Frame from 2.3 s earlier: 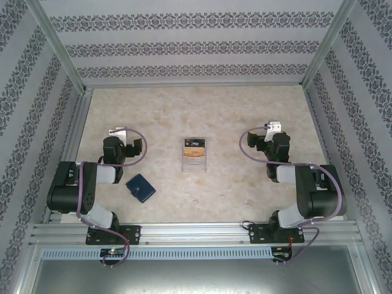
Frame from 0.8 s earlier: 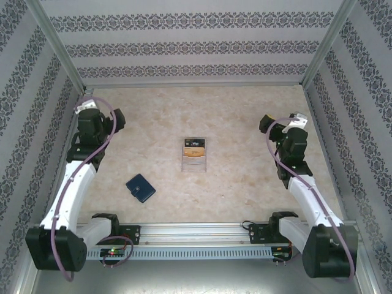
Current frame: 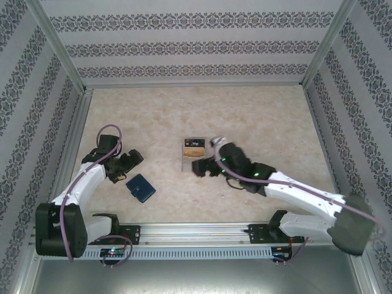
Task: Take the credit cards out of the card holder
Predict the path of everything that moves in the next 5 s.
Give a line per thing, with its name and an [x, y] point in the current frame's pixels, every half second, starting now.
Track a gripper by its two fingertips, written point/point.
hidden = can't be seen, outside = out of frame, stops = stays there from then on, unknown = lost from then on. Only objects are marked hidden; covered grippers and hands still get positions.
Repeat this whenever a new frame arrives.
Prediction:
navy blue card holder: [141, 188] [148, 192] [160, 194] [166, 193] [167, 192] [167, 191] [170, 190] [176, 190] stops
robot's left gripper: [123, 174]/[140, 161] [134, 186]/[150, 175] [145, 195]/[162, 185] [149, 185]/[168, 175] [147, 177]/[166, 168] [157, 181]/[169, 175] [159, 193]/[171, 186] [169, 194]/[181, 188] [145, 183]/[161, 171] [136, 189]/[154, 178] [136, 190]/[154, 179]
robot's right gripper: [195, 162]/[214, 157] [184, 175]/[203, 166] [186, 174]/[205, 164] [183, 189]/[202, 178] [176, 201]/[195, 189] [185, 188]/[204, 179] [184, 185]/[204, 177] [189, 179]/[210, 172] [182, 179]/[198, 174] [175, 186]/[183, 183] [174, 188]/[182, 184]

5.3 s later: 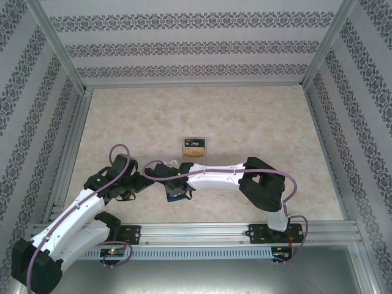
navy blue card holder: [175, 189] [174, 189] [173, 189] [172, 189] [172, 188] [170, 186] [173, 183] [176, 183] [179, 183] stops
robot's left gripper: [136, 190]/[154, 179] [146, 189]/[156, 183] [163, 186]/[163, 186] [165, 189]/[165, 189] [165, 189]/[166, 189] [155, 186]/[164, 182] [150, 182]/[159, 177] [149, 183]/[158, 178] [149, 181]/[158, 177] [157, 178]/[164, 175] [166, 180]/[172, 177]
robot's right gripper: [176, 187]/[180, 185] [177, 185]/[177, 185] [174, 186]/[175, 186] [175, 185]/[176, 185] [181, 181]/[182, 181] [181, 178]/[182, 177] [174, 171]/[174, 171] [181, 173]/[181, 173] [184, 172]/[185, 172] [210, 183]/[215, 183] [203, 182]/[205, 181]

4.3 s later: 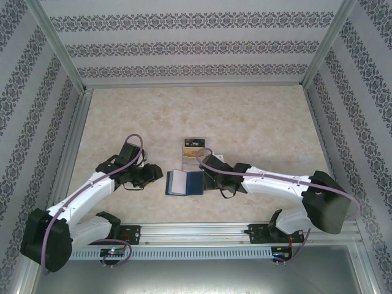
robot's left gripper: [154, 180]/[162, 176] [163, 178]/[170, 175] [166, 181]/[173, 178] [170, 183]/[177, 180] [182, 180]/[189, 178] [191, 182]/[198, 179] [194, 182]/[201, 180] [195, 182]/[201, 180] [196, 182]/[202, 180] [192, 179]/[198, 177] [170, 181]/[178, 178]
robot's right gripper: [209, 180]/[209, 180] [203, 181]/[208, 181] [203, 183]/[204, 183] [202, 183]/[203, 183] [202, 183]/[204, 182] [205, 178]/[209, 179] [204, 179]/[211, 180] [207, 182]/[215, 183] [199, 186]/[209, 188] [200, 190]/[205, 190] [201, 189]/[204, 190]

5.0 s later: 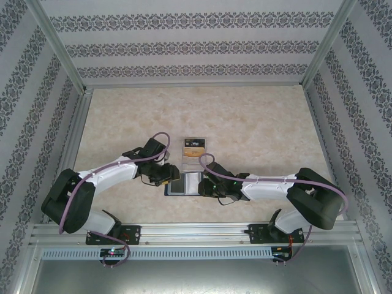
dark grey credit card: [178, 183] [178, 183] [181, 183] [182, 183] [182, 183] [183, 183] [183, 183] [184, 183] [184, 183] [185, 183] [189, 184]
robot's left gripper: [170, 181]/[178, 178] [170, 184]/[178, 182] [172, 184]/[180, 181] [173, 184]/[180, 182] [173, 184]/[180, 182] [173, 184]/[180, 182] [173, 184]/[179, 182] [175, 184]/[177, 184] [175, 184]/[176, 184] [176, 184]/[177, 184] [180, 185]/[181, 185]
robot's right gripper: [201, 189]/[204, 190] [200, 189]/[204, 190] [198, 189]/[204, 190] [199, 176]/[207, 177] [185, 176]/[188, 176] [186, 182]/[190, 183] [187, 182]/[191, 183] [188, 182]/[191, 183] [188, 181]/[191, 182] [189, 183]/[193, 184] [196, 184]/[199, 186]

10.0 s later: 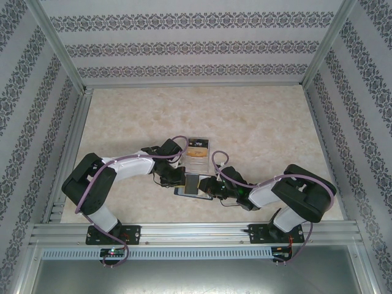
dark grey credit card: [192, 184] [192, 184] [194, 184] [195, 184] [195, 184] [195, 184] [198, 185] [205, 186] [210, 187] stops
robot's left gripper: [183, 186]/[184, 186] [183, 186]/[184, 186] [184, 186]/[184, 186] [184, 186]/[184, 186] [184, 186]/[184, 186] [184, 186]/[184, 186] [184, 186]/[184, 186] [183, 185]/[184, 185] [181, 184]/[186, 183] [181, 180]/[185, 179] [190, 179]/[193, 179]
robot's right gripper: [198, 185]/[199, 186] [199, 186]/[199, 186] [201, 186]/[201, 186] [198, 185]/[199, 186] [202, 186]/[202, 186] [199, 183]/[202, 186] [201, 185]/[201, 185] [212, 186]/[212, 186] [222, 185]/[222, 185] [215, 184]/[220, 185] [212, 191]/[218, 192]

